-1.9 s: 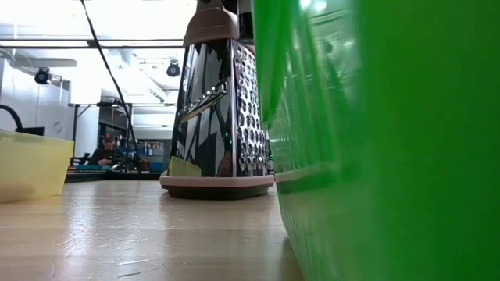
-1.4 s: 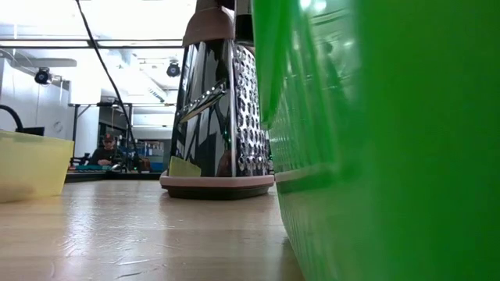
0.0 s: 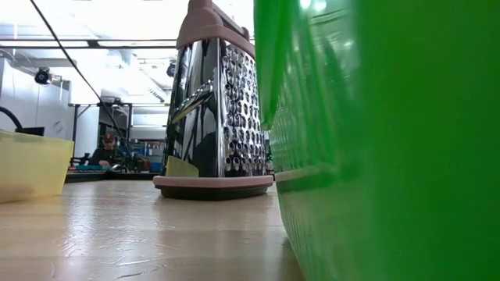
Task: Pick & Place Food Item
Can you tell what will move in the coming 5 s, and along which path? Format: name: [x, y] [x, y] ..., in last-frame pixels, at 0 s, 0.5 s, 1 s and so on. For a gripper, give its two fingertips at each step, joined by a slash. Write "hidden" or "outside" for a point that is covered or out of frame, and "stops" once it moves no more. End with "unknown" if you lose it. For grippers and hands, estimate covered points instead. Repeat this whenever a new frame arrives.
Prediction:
robot's left gripper: outside outside outside outside outside outside outside outside outside outside [169, 40]/[165, 16]
robot's right gripper: outside outside outside outside outside outside outside outside outside [495, 27]/[480, 43] [475, 22]/[464, 35]

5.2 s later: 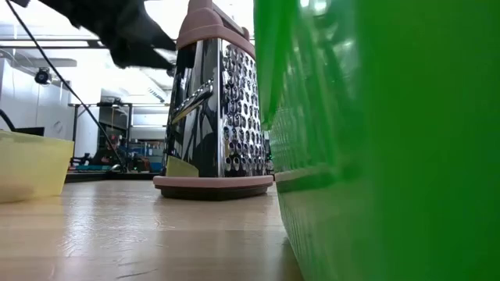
steel box grater with pink trim: [215, 104] [215, 104] [219, 104] [229, 103] stops
red sauce squeeze bottle: hidden hidden [186, 179] [184, 179] [180, 179] [171, 179] [177, 163] [191, 78] [187, 52] [183, 27] [178, 1]
robot's left gripper: [174, 68]/[177, 50] [171, 125]/[184, 121] [174, 155]/[191, 153] [173, 176]/[193, 173] [174, 177]/[190, 175] [181, 175]/[184, 175] [188, 157]/[190, 157] [196, 74]/[198, 73] [199, 30]/[200, 29] outside outside
robot's right gripper: [463, 13]/[456, 26] outside outside outside outside outside outside outside outside outside outside

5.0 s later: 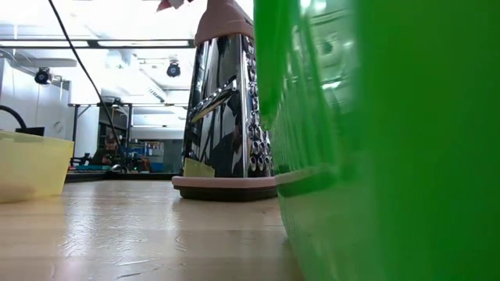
red sauce squeeze bottle: [178, 1] [172, 2] [167, 2] [166, 1] [166, 1] [166, 1] [165, 1] [163, 1] [164, 2] hidden hidden

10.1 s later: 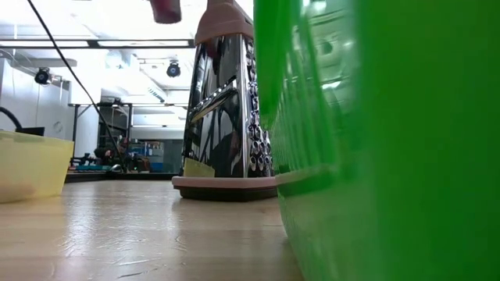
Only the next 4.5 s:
red sauce squeeze bottle: [165, 2] [162, 12] [181, 12] [191, 7] [196, 4] [198, 4] [200, 3] [202, 3] stops
robot's left gripper: outside [178, 16]/[168, 12] [196, 13]/[185, 8] outside outside outside outside outside stops

